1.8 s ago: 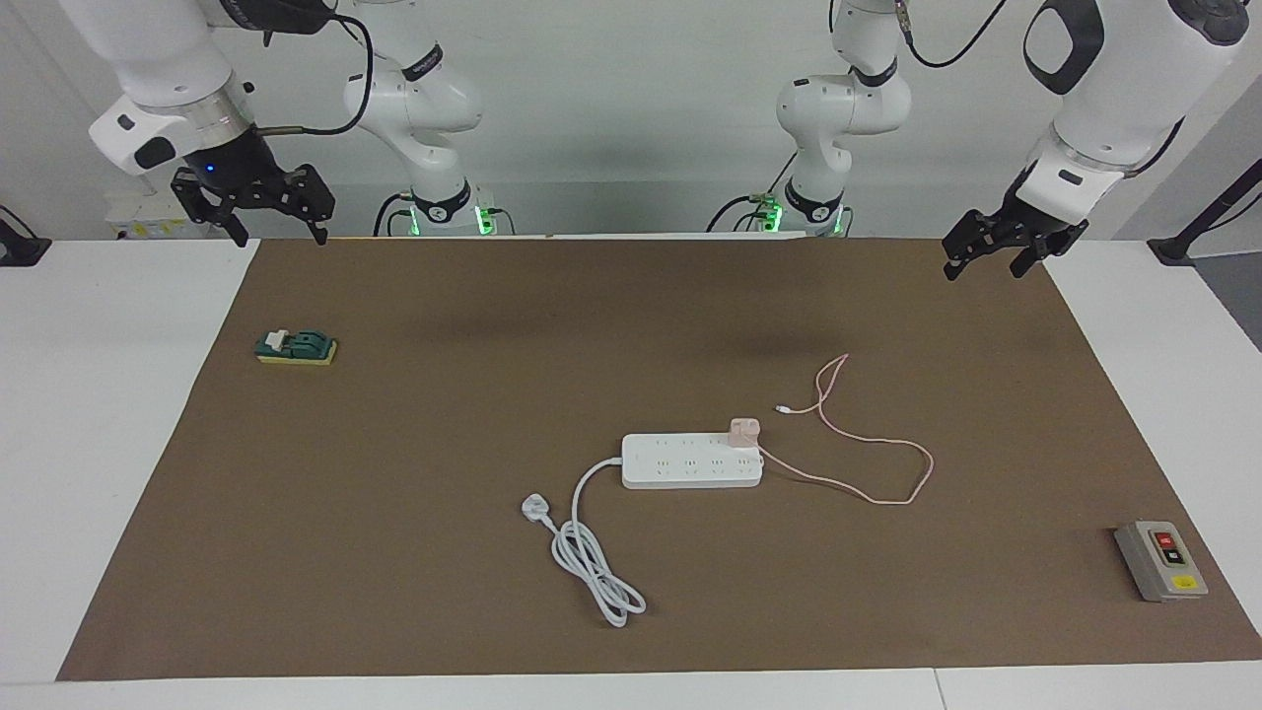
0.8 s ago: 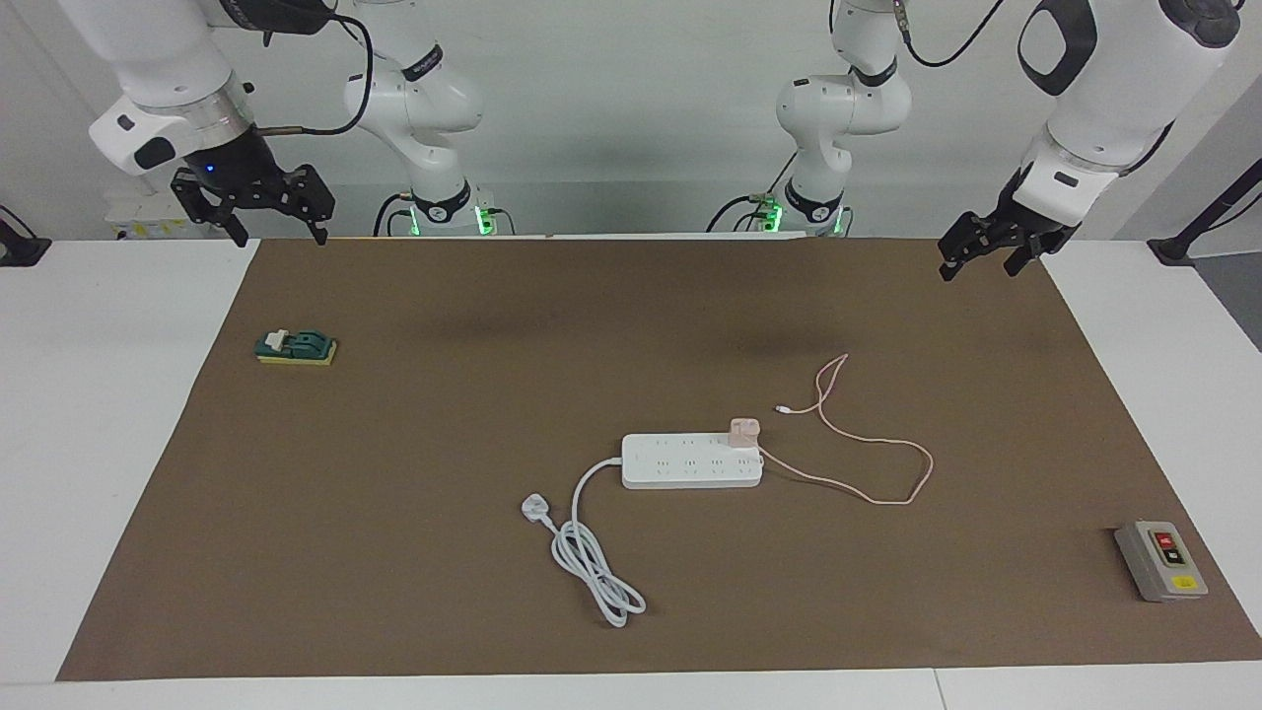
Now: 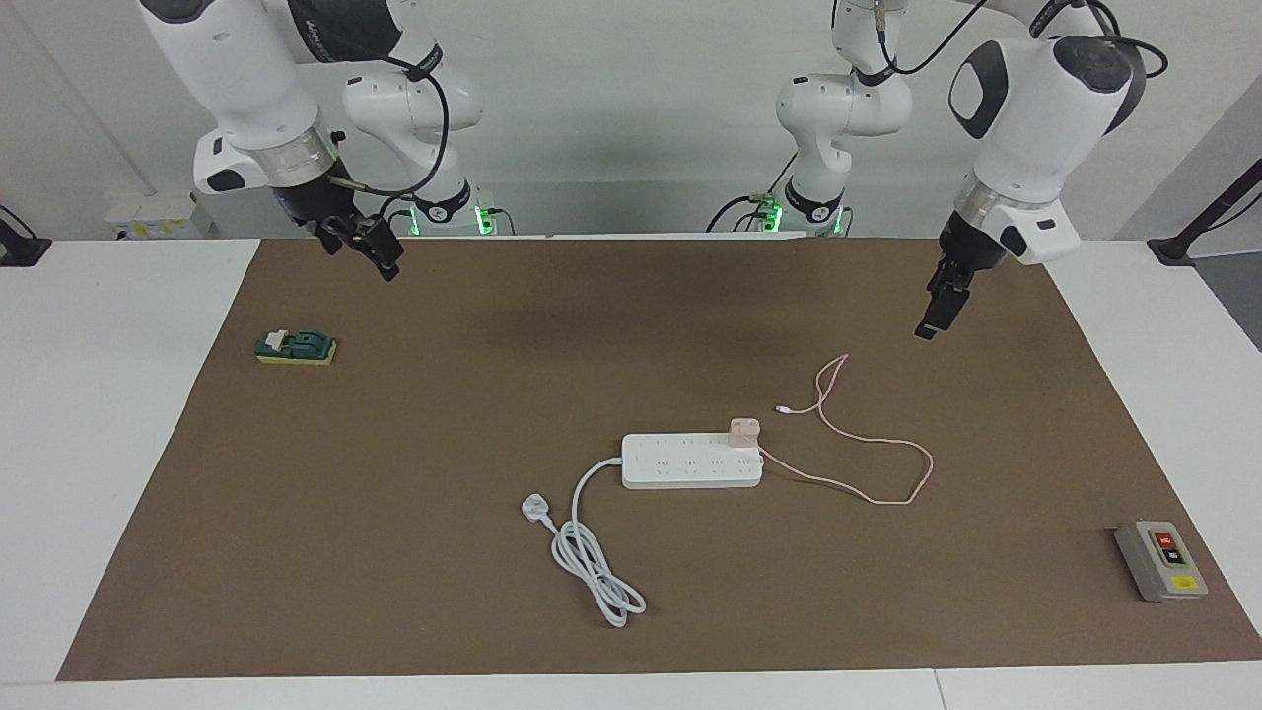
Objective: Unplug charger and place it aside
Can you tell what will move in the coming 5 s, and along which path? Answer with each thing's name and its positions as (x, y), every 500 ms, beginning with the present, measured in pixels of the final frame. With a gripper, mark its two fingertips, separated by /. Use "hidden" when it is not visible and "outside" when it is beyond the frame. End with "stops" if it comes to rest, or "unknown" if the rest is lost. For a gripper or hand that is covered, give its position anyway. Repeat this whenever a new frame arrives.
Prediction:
robot's left gripper: (928, 333)/(938, 291) (874, 389)/(864, 342) (836, 428)/(820, 381) (794, 448)/(780, 401) (771, 447)/(758, 400) (753, 450)/(739, 404) (745, 452)/(732, 408) (746, 449)/(734, 404) (753, 457)/(740, 411) stops
robot's right gripper: (338, 251)/(390, 274) (440, 296)/(470, 336) (527, 346)/(537, 395) (597, 391)/(596, 442) (611, 418)/(607, 469) (620, 424)/(624, 474) (625, 435)/(631, 485) (630, 437)/(638, 488) (639, 433)/(648, 482) stops

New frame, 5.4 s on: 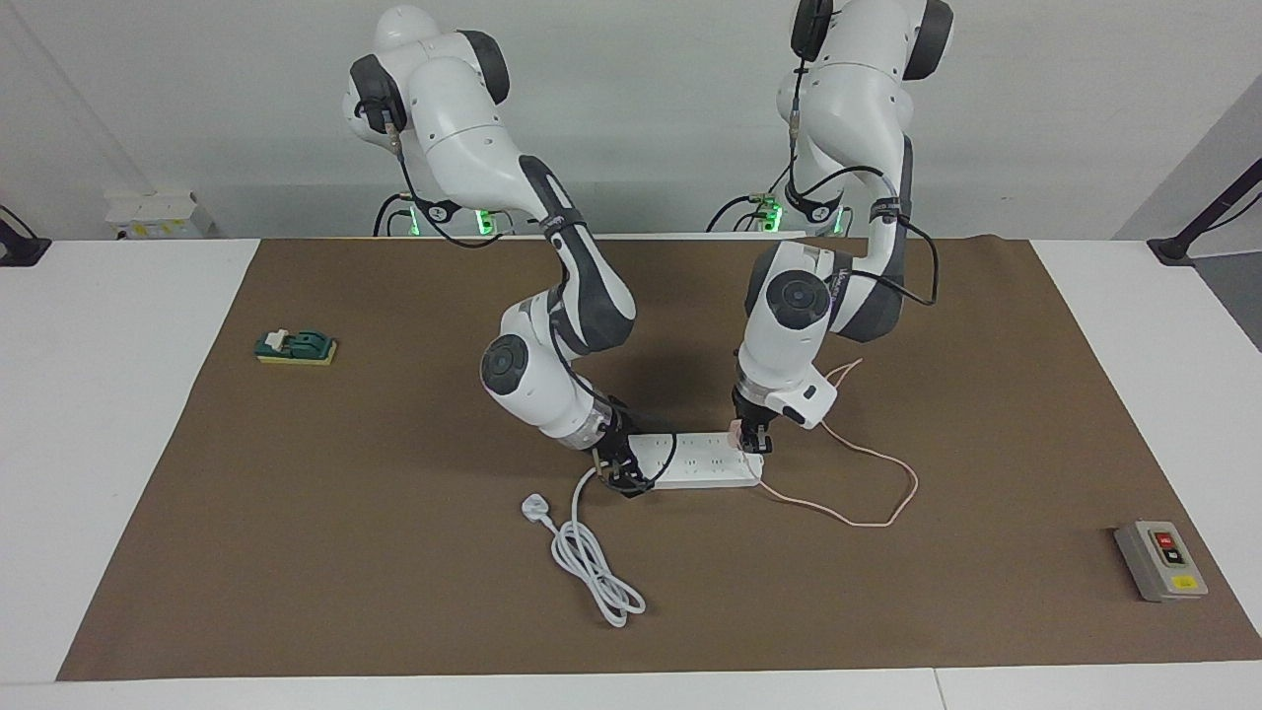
pink charger with cable: (743, 432) (743, 432) (743, 432) (745, 425) (750, 408) (766, 410) (805, 397) (867, 369) (923, 350) (968, 335) (922, 335)
robot's left gripper: (746, 447)/(743, 431) (746, 447)/(743, 431) (746, 447)/(743, 431) (746, 446)/(744, 429) (753, 424)/(750, 407) (766, 424)/(767, 408) (805, 411)/(811, 395) (857, 374)/(870, 364) (933, 345)/(949, 341) (959, 337)/(973, 335) (910, 336)/(922, 336)
robot's right gripper: (639, 439)/(648, 485) (639, 439)/(648, 485) (639, 439)/(648, 485) (639, 439)/(648, 486) (639, 439)/(647, 486) (639, 439)/(647, 486) (646, 438)/(656, 486) (636, 434)/(645, 483) (614, 411)/(625, 461) (559, 387)/(572, 436) (475, 372)/(506, 409)

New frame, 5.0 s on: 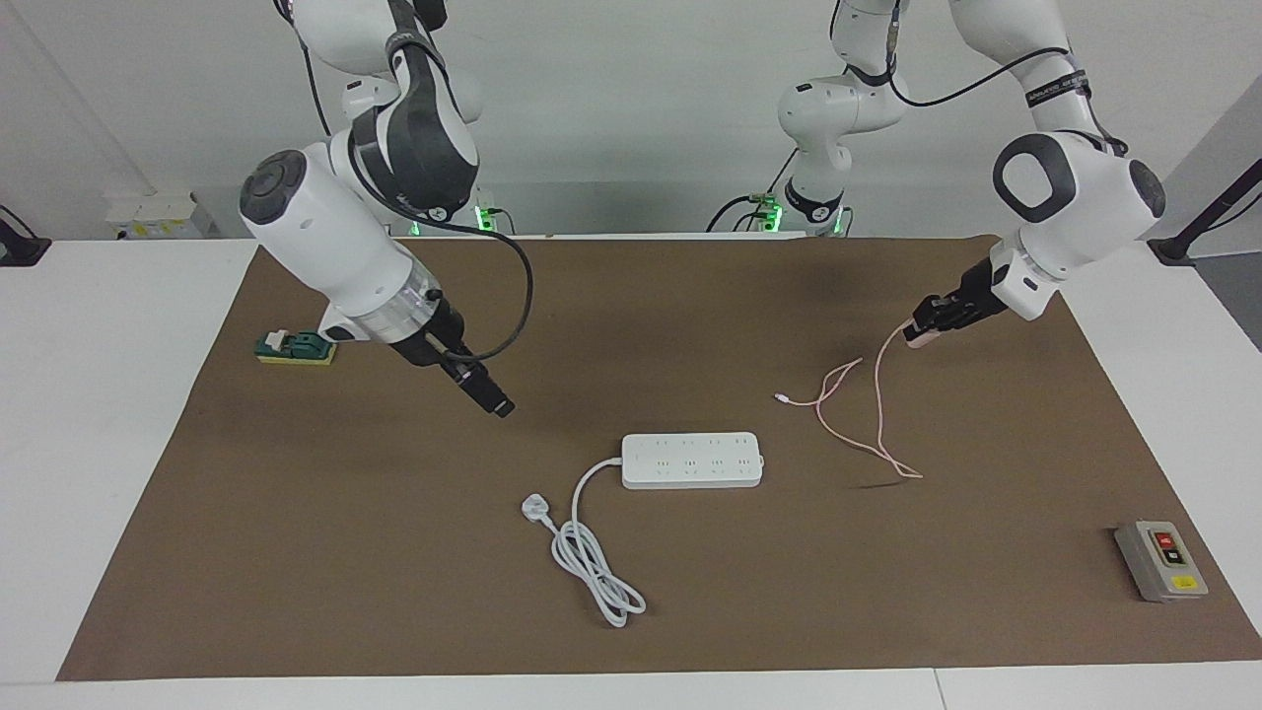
pink charger with cable: (921, 335) (887, 335) stops
robot's left gripper: (909, 336)/(922, 336) (879, 336)/(889, 340) (879, 331)/(889, 336) (874, 331)/(895, 340) (889, 332)/(920, 345) (947, 338)/(989, 342) (974, 318)/(1019, 310) (992, 289)/(1043, 278) (1003, 281)/(1060, 272) (1010, 267)/(1067, 258) (986, 253)/(1046, 248)
robot's right gripper: (474, 372)/(505, 408) (373, 359)/(429, 371) (300, 311)/(371, 304) (272, 244)/(345, 235) (254, 240)/(329, 235) stops

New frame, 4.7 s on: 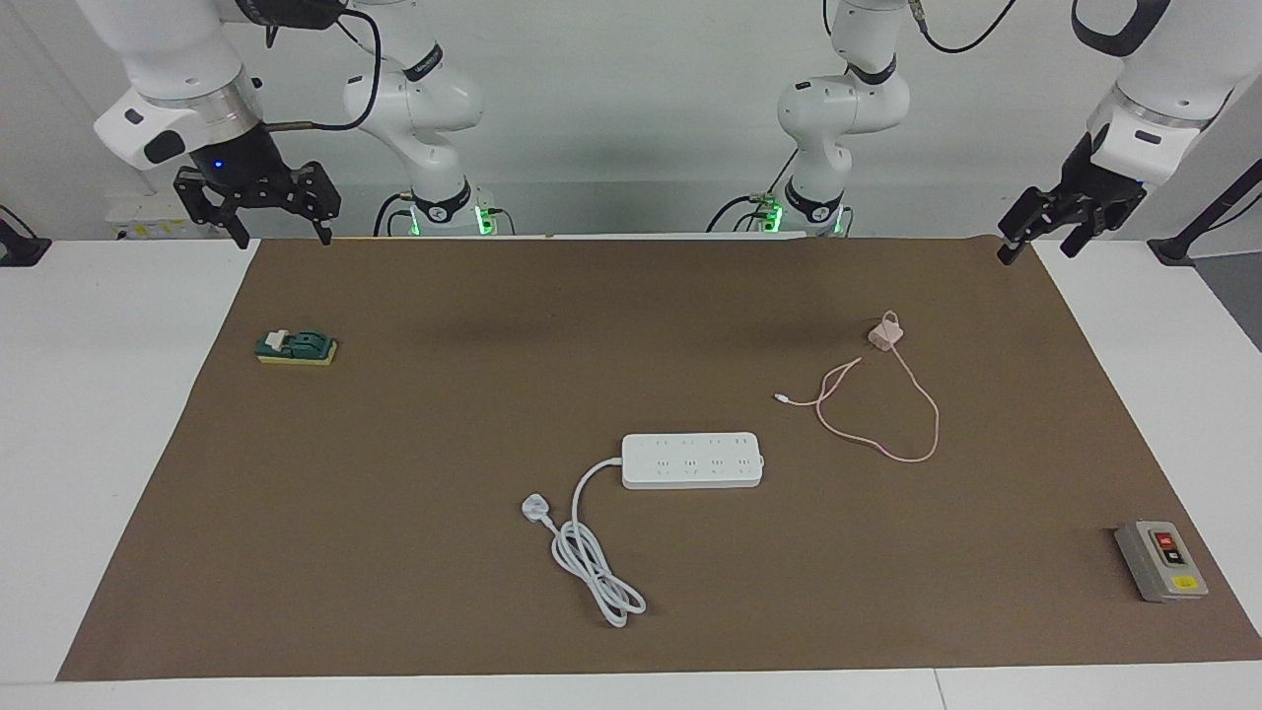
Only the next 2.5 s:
robot's left gripper: (1008, 258)/(1066, 251) (981, 258)/(1040, 253) (970, 258)/(1031, 254) stops

